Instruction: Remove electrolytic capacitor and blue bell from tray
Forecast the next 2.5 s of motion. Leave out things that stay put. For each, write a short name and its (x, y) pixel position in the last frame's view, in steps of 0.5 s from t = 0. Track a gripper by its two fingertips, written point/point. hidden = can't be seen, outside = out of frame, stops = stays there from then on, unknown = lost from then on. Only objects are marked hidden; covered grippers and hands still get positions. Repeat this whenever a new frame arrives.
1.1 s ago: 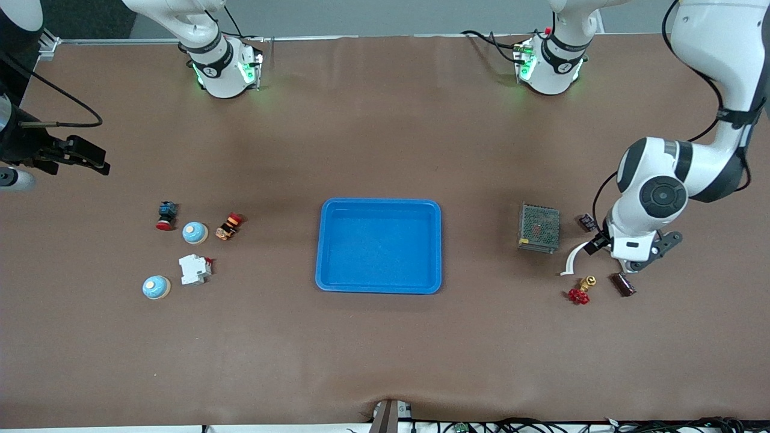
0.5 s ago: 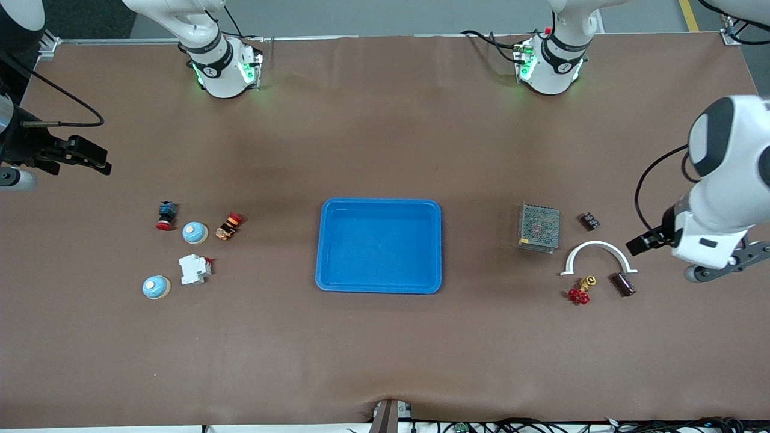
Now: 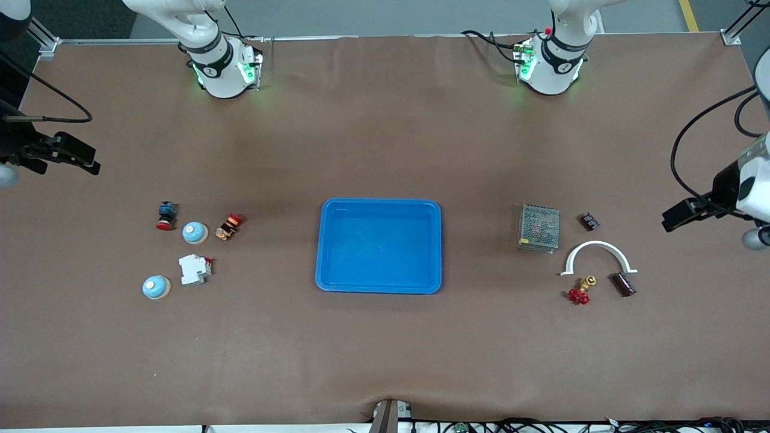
robot's left gripper: (668, 228)/(713, 215) (663, 188)/(713, 180) (653, 163)/(704, 156) (655, 158)/(707, 154) (644, 155)/(695, 153) (645, 151)/(696, 149)
robot's right gripper: (49, 170)/(98, 170) (32, 169)/(83, 170) stops

